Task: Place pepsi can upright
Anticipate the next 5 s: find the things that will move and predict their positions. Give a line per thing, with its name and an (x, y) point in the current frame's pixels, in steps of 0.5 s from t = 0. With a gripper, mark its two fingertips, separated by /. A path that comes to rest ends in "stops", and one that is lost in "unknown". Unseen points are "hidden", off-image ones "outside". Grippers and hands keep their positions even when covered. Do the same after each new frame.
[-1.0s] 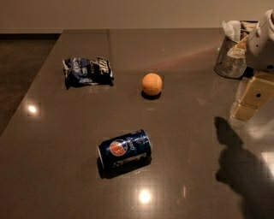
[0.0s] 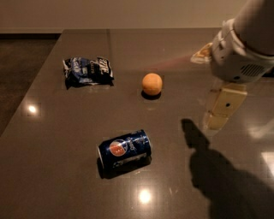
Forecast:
blue Pepsi can: (125, 149) (125, 149) (125, 149) (125, 149) (125, 149) (124, 149) (124, 149) (134, 140) (143, 120) (145, 109) (147, 106)
robot gripper: (209, 132)/(192, 59) (185, 146)/(159, 75) (166, 164)/(135, 93) (153, 171)/(123, 102) (141, 179)/(112, 111) (130, 179)/(107, 122) (120, 167)/(117, 139) (128, 156)/(127, 129) (133, 134)/(134, 109) (134, 120)/(137, 97) (135, 115)/(140, 93)

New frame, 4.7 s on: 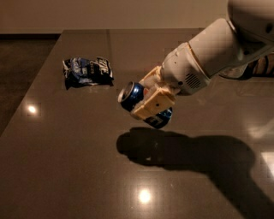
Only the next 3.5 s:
blue Pepsi can: (146, 105) (147, 106) (148, 107) (149, 109) (150, 111) (154, 113) (156, 114) (156, 114)
robot gripper: (134, 115)/(138, 93) (136, 114)/(141, 93) (137, 113)/(143, 93) (139, 114)/(146, 95) (140, 117)/(148, 97) (144, 120)/(152, 99) (145, 131)/(160, 94) (143, 141)/(166, 88)

